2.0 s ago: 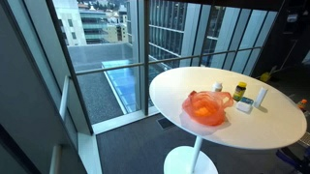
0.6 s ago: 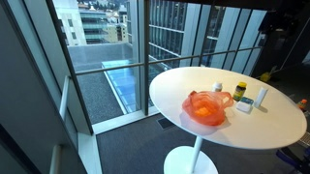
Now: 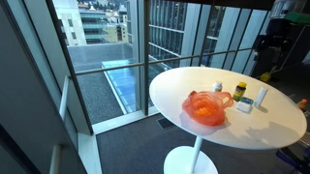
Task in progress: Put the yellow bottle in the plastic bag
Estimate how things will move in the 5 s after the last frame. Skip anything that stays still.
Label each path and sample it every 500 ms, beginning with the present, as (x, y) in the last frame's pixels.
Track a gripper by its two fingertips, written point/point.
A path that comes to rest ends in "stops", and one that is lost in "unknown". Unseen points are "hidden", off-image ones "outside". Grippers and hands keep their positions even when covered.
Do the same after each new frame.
dark bottle with yellow cap and label: (240, 91) (240, 91) (240, 91) (240, 91) (240, 91) (240, 91) (240, 91) (239, 88) (236, 82) (229, 74) (227, 74)
gripper: (275, 63)/(257, 62) (270, 68)/(252, 68) (269, 69)/(251, 68) (260, 75)/(244, 74) (254, 82)/(239, 82) (251, 85)/(238, 85) (247, 86)/(240, 86) (246, 83)/(239, 83) (243, 75)/(236, 76) (236, 68)/(229, 68) (235, 68)/(228, 68)

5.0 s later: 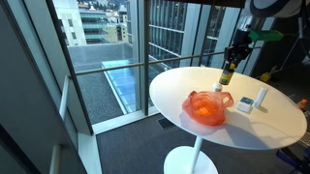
dark bottle with yellow cap and label: (227, 74) (227, 75) (220, 76) (214, 81) (210, 88) (205, 94) (201, 97) (199, 100) (198, 102) stops
gripper: (235, 68)/(228, 68) (234, 68)/(227, 69) (227, 68)/(221, 69) (219, 71)/(212, 72) (215, 78)/(209, 79) (211, 86)/(205, 89) (206, 89)/(200, 92) (204, 91)/(199, 93) (204, 93)/(199, 95) (207, 89)/(197, 94) (210, 82)/(200, 87)

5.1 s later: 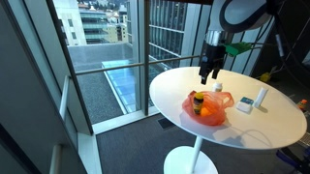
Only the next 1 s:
gripper: (214, 79)/(204, 84) (231, 68)/(220, 72) (249, 61)/(237, 65)

